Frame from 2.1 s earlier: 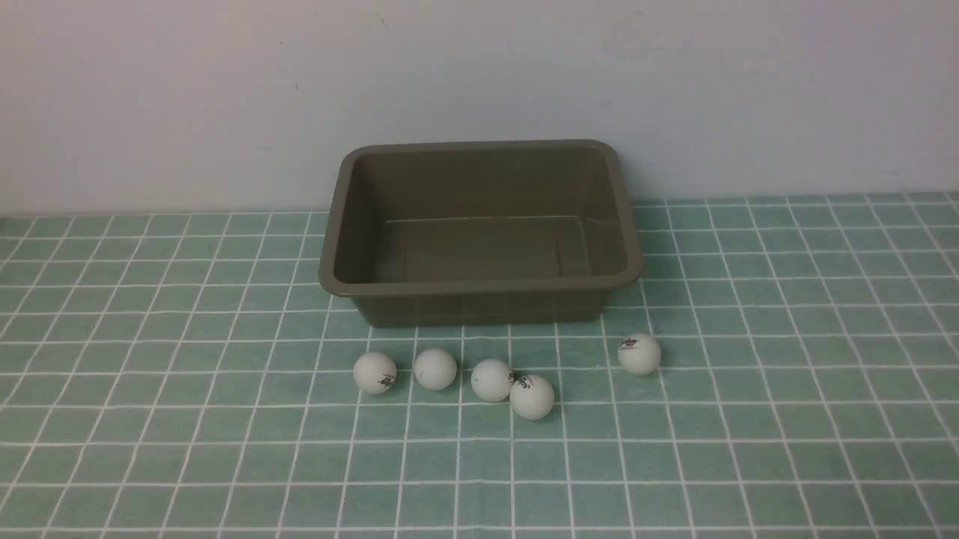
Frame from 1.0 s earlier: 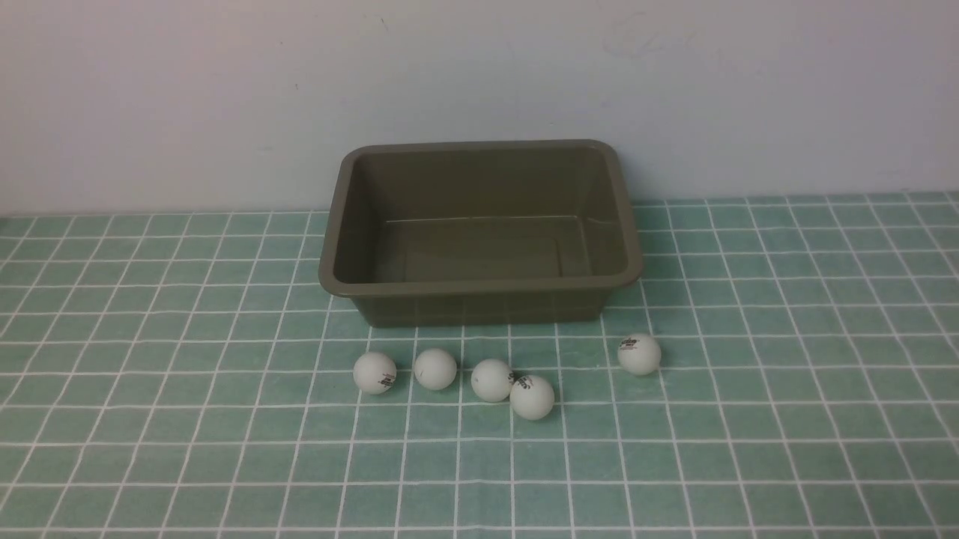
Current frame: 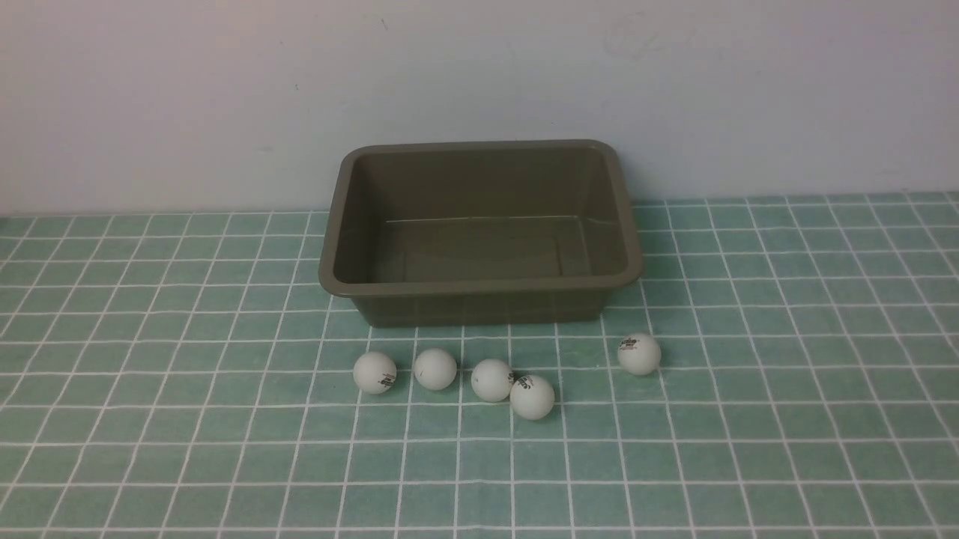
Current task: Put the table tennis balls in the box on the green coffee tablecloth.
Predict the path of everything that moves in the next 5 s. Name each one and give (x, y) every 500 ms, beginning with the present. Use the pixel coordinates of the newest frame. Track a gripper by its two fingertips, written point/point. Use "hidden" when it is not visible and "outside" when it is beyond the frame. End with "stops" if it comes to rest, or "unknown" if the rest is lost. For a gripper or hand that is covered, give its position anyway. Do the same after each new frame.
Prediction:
robot's left gripper: outside outside outside/(84, 538) (59, 511)/(98, 494) (45, 462)/(105, 478) (92, 478)/(163, 522) (36, 469)/(115, 503) outside/(61, 510) outside/(71, 510) outside/(77, 525) outside/(77, 525)
robot's right gripper: outside outside outside outside outside outside (833, 389)/(865, 362) (733, 317)/(761, 296) (651, 349)/(680, 331) (618, 333)/(655, 313) (616, 358)/(653, 338)

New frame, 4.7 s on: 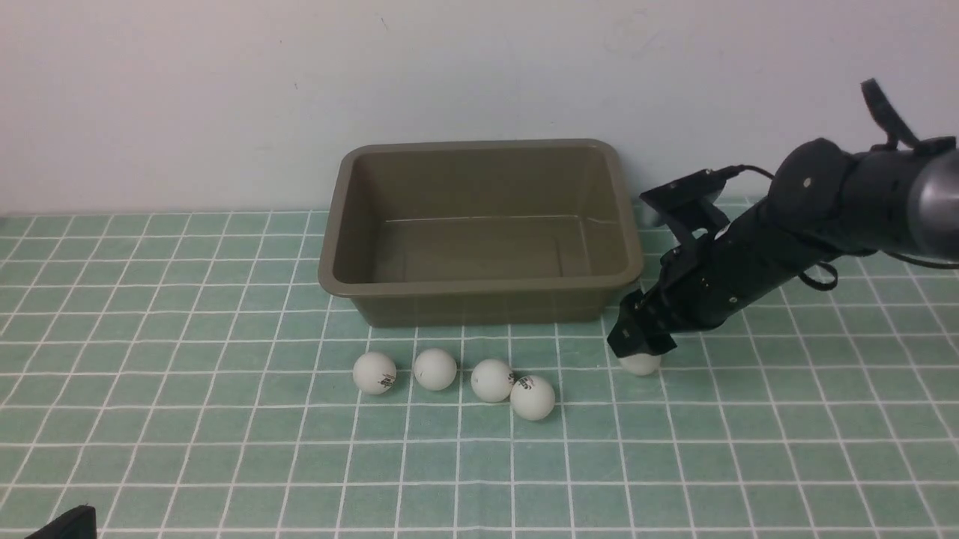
white table tennis ball: (638, 355) hidden hidden (605, 186) (588, 259) hidden hidden hidden (439, 290) (456, 290) (442, 290)
robot's left gripper: outside/(77, 525) outside/(77, 525) outside/(77, 525) outside/(77, 526) outside/(77, 527) outside/(80, 536) outside/(80, 537) outside/(80, 536) outside/(80, 536) outside (1, 527)/outside
robot's right gripper: (617, 345)/(654, 325) (617, 364)/(651, 346) (652, 342)/(677, 323) (594, 209)/(621, 195) (569, 228)/(595, 213) (567, 183)/(605, 162) (650, 72)/(692, 44) (630, 262)/(668, 241) (555, 387)/(588, 353) (526, 415)/(555, 379) (528, 420)/(556, 385)

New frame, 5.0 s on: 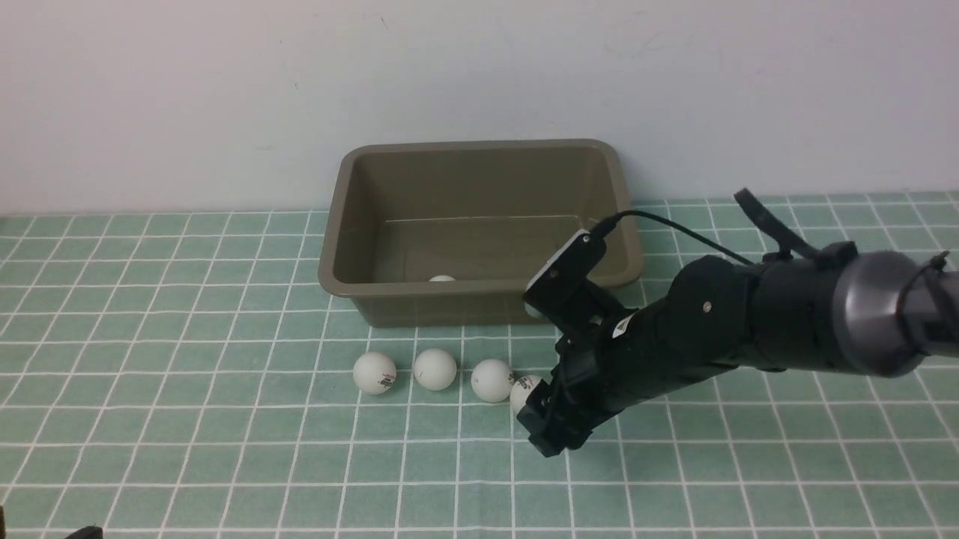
white table tennis ball: (532, 397) (529, 396) (530, 394) (548, 274) (563, 275) (578, 277) (578, 287) hidden hidden hidden hidden
robot's left gripper: (1, 527)/outside (1, 528)/outside (1, 528)/outside (1, 528)/outside (1, 529)/outside (3, 530)/outside (3, 529)/outside (11, 491)/(92, 511) (149, 442)/(209, 469) (269, 345)/(310, 353) (327, 338)/(362, 345)
robot's right gripper: (528, 420)/(556, 385) (512, 409)/(541, 377) (517, 412)/(540, 385) (538, 310)/(563, 277) (573, 217)/(602, 196) (566, 230)/(601, 199) (593, 89)/(641, 49) (725, 29)/(782, 6) (749, 175)/(789, 139) (748, 166)/(788, 131) (745, 143)/(787, 109)

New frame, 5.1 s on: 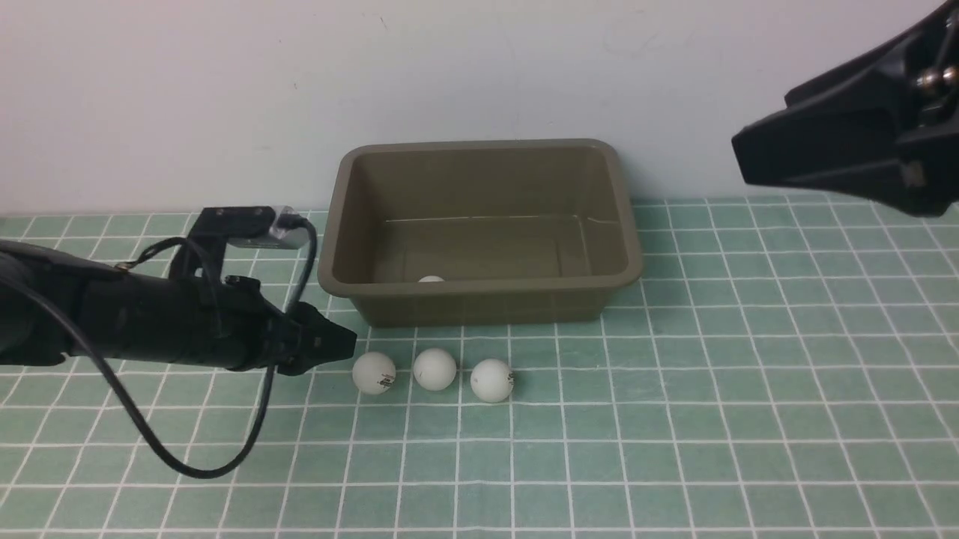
white table tennis ball: (432, 290) (432, 290) (432, 290) (433, 291) (435, 291) (437, 292) (466, 290) (500, 289) (528, 289) stops
white table tennis ball: (375, 373) (375, 373) hidden hidden hidden (400, 290) (399, 286) hidden hidden hidden hidden
robot's left gripper: (343, 341)/(379, 352) (355, 352)/(393, 366) (381, 358)/(407, 371) (413, 268)/(439, 284) (417, 209)/(442, 228) (437, 224)/(466, 241) (394, 369)/(405, 375) (378, 351)/(390, 356) (406, 349)/(439, 363) (421, 349)/(461, 371) (426, 352)/(462, 375)
robot's right gripper: (744, 135)/(787, 102) (745, 142)/(787, 109) (745, 142)/(787, 109) (746, 150)/(787, 115) (747, 160)/(788, 127) (747, 160)/(789, 128) (748, 163)/(789, 130) (748, 165)/(788, 130) stops

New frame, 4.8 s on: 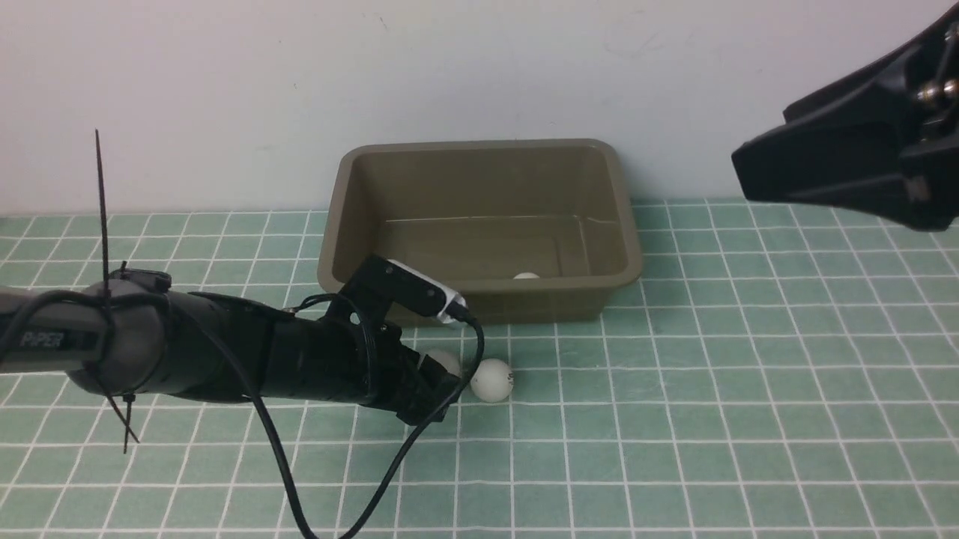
white table tennis ball: (441, 370) (462, 345) (484, 319) (473, 306) (453, 296) (432, 293) (428, 293) (435, 291) (439, 290) hidden hidden
robot's left gripper: (427, 362)/(464, 386) (436, 349)/(460, 365) (466, 316)/(492, 333) (450, 208)/(473, 234) (412, 175)/(453, 200) (381, 221)/(413, 234) (456, 460)/(467, 479) (452, 359)/(474, 366) (479, 349)/(511, 359) (483, 367)/(526, 380) (498, 374)/(517, 380)
robot's right gripper: (748, 172)/(788, 137) (745, 177)/(784, 142) (745, 180)/(784, 145) (746, 181)/(784, 147) (748, 195)/(785, 160) (749, 195)/(787, 159) (754, 195)/(792, 159) (754, 193)/(792, 156) (754, 193)/(792, 156) (754, 194)/(792, 157) (755, 201)/(793, 163)

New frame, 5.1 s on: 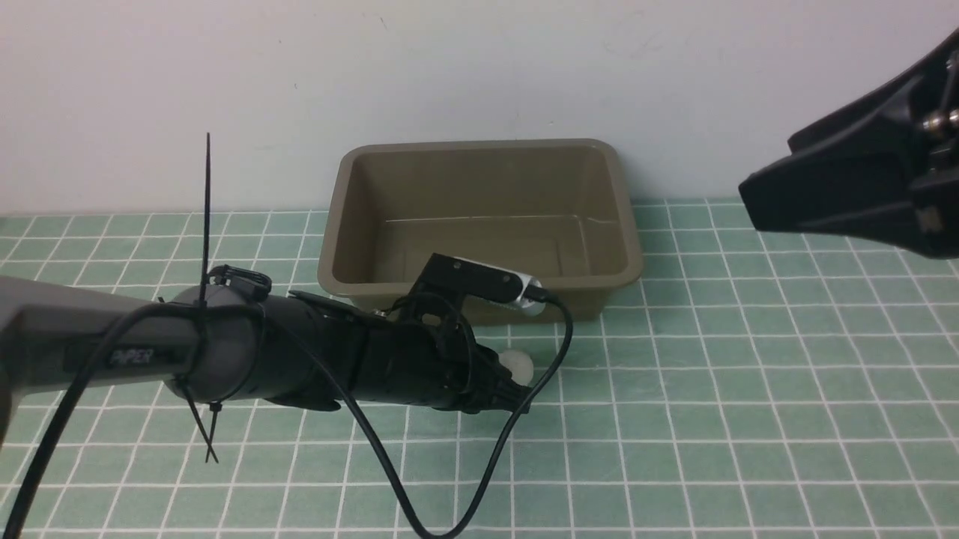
white table tennis ball: (512, 370) (505, 347) hidden hidden hidden hidden hidden hidden (590, 344) (518, 275) (439, 199)
robot's left gripper: (506, 374)/(512, 377) (533, 379)/(533, 379) (513, 359)/(517, 360) (487, 346)/(524, 356) (468, 357)/(523, 371) (484, 334)/(538, 346) (488, 345)/(540, 359) (491, 345)/(522, 354) (593, 345)/(621, 356) (459, 206)/(487, 218) (412, 197)/(452, 210)

